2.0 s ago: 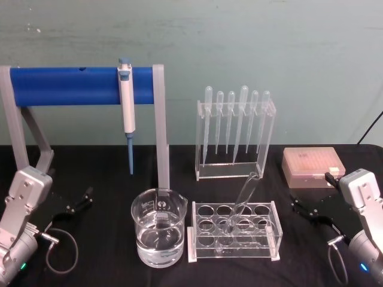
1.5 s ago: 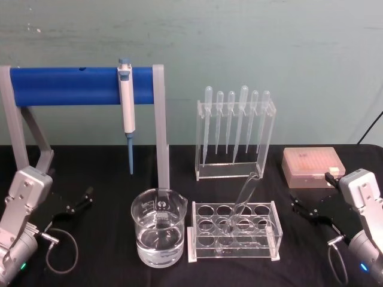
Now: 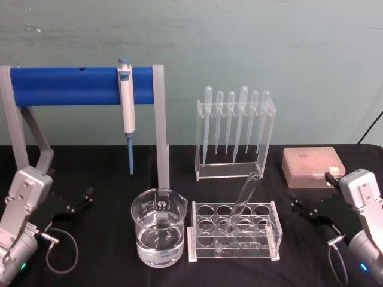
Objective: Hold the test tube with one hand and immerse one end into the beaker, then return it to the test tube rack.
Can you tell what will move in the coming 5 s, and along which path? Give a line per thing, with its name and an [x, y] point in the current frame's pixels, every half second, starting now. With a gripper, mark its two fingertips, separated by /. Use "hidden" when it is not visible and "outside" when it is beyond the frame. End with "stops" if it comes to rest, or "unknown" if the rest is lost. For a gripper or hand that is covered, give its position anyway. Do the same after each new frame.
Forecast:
glass test tube: [236, 213] [236, 213] [236, 213] [236, 213] [236, 213] [236, 213] [236, 213] [236, 213] [236, 213] [237, 213] [238, 206]
robot's right gripper: [293, 195]/[326, 177] [293, 195]/[326, 177] [293, 195]/[326, 177] [294, 195]/[328, 176] [304, 212]/[338, 192] [272, 233]/[300, 209] [236, 211]/[263, 194] [229, 198]/[256, 187] [227, 190]/[244, 183] [234, 186]/[241, 184] [232, 182]/[239, 178]

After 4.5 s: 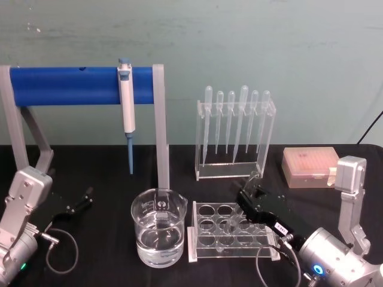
glass test tube: [237, 213] [238, 206] [239, 189] [239, 173] [237, 171] [214, 163] [180, 155] [160, 160] [156, 173] [155, 188] [158, 197]
robot's right gripper: [234, 186]/[241, 184] [232, 182]/[239, 178] [224, 168]/[231, 163] [226, 151]/[233, 145] [225, 149]/[231, 143] [203, 140]/[210, 134] [163, 131]/[171, 125] [140, 138]/[148, 131] [139, 152]/[147, 145] [139, 169]/[146, 163] [143, 180]/[150, 173]

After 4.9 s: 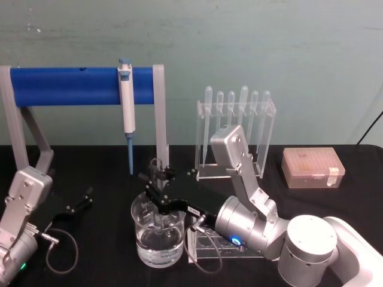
robot's right gripper: [142, 178]/[149, 172] [144, 186]/[151, 179] stops

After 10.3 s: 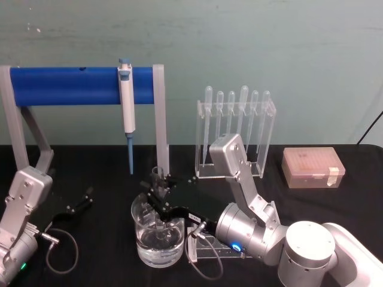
glass test tube: [159, 204] [159, 204] [159, 204] [159, 204] [159, 204] [159, 204] [159, 201] [166, 188] [184, 165] [204, 150] [231, 167]
robot's right gripper: [144, 186]/[151, 180] [144, 186]/[151, 180] [144, 186]/[151, 180] [144, 186]/[151, 180] [144, 186]/[151, 180] [144, 186]/[151, 180] [144, 186]/[151, 180] [144, 168]/[151, 161] [154, 133]/[161, 126] [192, 126]/[199, 119] [222, 143]/[228, 137]

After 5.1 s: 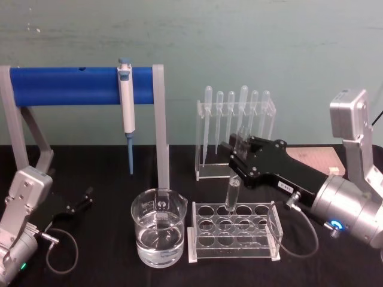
glass test tube: [237, 170] [237, 186] [235, 194] [233, 201] [231, 206] [230, 211] [228, 215] [221, 214] stops
robot's right gripper: [224, 147]/[231, 141] [224, 164]/[231, 158] [223, 171]/[230, 166] [221, 179]/[228, 174] [219, 185]/[225, 180] [217, 190]/[224, 184] [217, 195]/[224, 188] [221, 172]/[244, 154] [280, 168]/[315, 147] [313, 184]/[351, 170] [303, 197]/[338, 183]

